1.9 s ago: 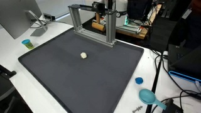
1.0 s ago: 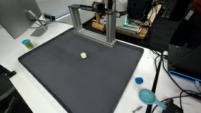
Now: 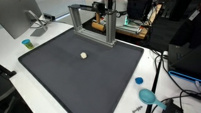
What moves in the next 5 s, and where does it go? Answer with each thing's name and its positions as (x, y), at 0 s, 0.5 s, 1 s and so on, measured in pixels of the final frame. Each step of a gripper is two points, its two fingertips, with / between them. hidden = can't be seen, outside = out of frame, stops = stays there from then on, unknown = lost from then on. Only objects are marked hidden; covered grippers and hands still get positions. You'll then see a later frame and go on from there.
gripper: outside outside outside outside outside outside outside outside outside/(100, 1) (91, 2)/(99, 4) (92, 3)/(99, 6)

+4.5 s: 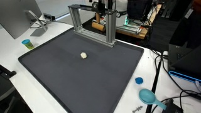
gripper: (91, 2)/(99, 4) (92, 4)/(99, 6) (92, 4)/(100, 7) (92, 4)/(101, 7) (93, 5)/(99, 8) (96, 4)/(102, 6) (97, 1)/(104, 2) (96, 2)/(103, 3) (95, 2)/(104, 4) (91, 2)/(100, 4) (91, 2)/(100, 4)

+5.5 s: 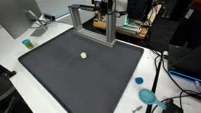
wooden roller with black grip block: (100, 16) (100, 16) (100, 16) (100, 16) (100, 16) (88, 17) (85, 25) (83, 34) (82, 42) (81, 47) (83, 47)
gripper: (93, 3)/(102, 5) (96, 4)/(102, 6) (96, 4)/(102, 5) (96, 4)/(102, 5) (96, 5)/(101, 5) (85, 2)/(89, 2) (80, 15)/(84, 17) (80, 20)/(84, 23) (80, 30)/(82, 33) (79, 34)/(81, 38) (81, 34)/(84, 38)

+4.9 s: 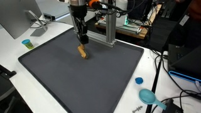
wooden roller with black grip block: (83, 47) (84, 47) (84, 47) (84, 47) (86, 45) (87, 43) (88, 42) (89, 45) (86, 47) (85, 48) (83, 50)
gripper: (81, 34)/(83, 38) (82, 35)/(85, 38) (82, 35)/(85, 38) (82, 35)/(84, 38) (81, 34)/(84, 37) (82, 35)/(85, 37) (83, 31)/(87, 33) (83, 36)/(87, 38) (81, 37)/(85, 40) (78, 38)/(82, 41) (77, 39)/(80, 42)

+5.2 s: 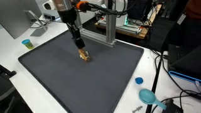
wooden roller with black grip block: (82, 50) (75, 55) (72, 49) (81, 48) (87, 47) (87, 43) (85, 39) (85, 39) (83, 41) (83, 43) (82, 45)
gripper: (76, 39)/(79, 42) (70, 43)/(72, 46) (68, 37)/(69, 40) (81, 33)/(84, 37) (83, 36)/(85, 39) (83, 34)/(85, 37) (81, 21)/(82, 24) (84, 24)/(84, 27) (84, 25)/(81, 28) (79, 31)/(74, 33) (80, 33)/(76, 36)

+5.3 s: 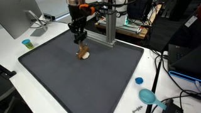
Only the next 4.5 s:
wooden roller with black grip block: (81, 46) (83, 46) (83, 47) (80, 47) (80, 46) (80, 45) (81, 45) (84, 46) (89, 47) (90, 46)
gripper: (82, 34)/(78, 38) (83, 36)/(80, 39) (84, 36)/(81, 39) (81, 38)/(77, 41) (75, 37)/(71, 40) (76, 34)/(72, 37) (82, 35)/(79, 39) (85, 35)/(82, 39) (89, 35)/(86, 39) (90, 35)/(89, 39)

